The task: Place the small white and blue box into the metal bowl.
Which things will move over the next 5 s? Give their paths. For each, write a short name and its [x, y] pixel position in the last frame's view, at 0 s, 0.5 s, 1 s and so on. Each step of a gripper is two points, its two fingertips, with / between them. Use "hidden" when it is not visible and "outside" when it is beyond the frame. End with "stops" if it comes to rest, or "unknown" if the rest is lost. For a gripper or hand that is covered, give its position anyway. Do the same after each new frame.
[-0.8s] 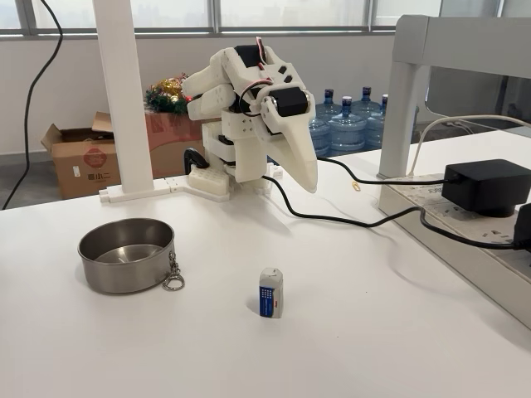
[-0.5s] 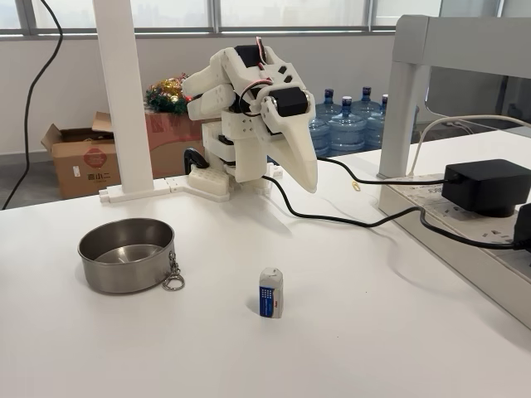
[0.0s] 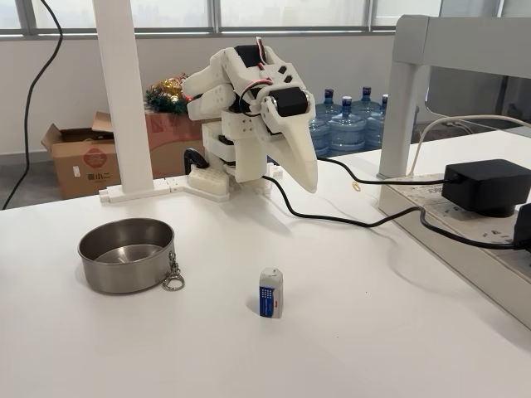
gripper: [310, 187]/[310, 186] [310, 187]/[310, 186] [310, 187]/[310, 186] [310, 187]/[310, 186] [310, 187]/[310, 186] [310, 187]/[310, 186] [310, 187]/[310, 186] [295, 194]/[295, 194] [295, 191]/[295, 191] [266, 217]/[265, 217] [266, 222]/[265, 222]

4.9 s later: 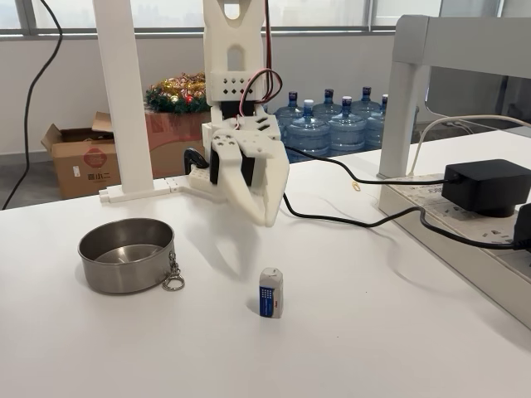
small white and blue box: [271, 293] [271, 293] [271, 293] [271, 293] [272, 293] [249, 276] [209, 249] [176, 252] [142, 255] [109, 259] [109, 259]
gripper: [266, 218]/[265, 218] [268, 240]/[242, 242] [285, 255]/[244, 261] [291, 275]/[248, 281] [294, 284]/[250, 290] [283, 285]/[269, 287] [231, 248]/[215, 248] [143, 211]/[131, 210] [136, 201]/[119, 199] [233, 184]/[232, 183] [362, 139]/[362, 138]

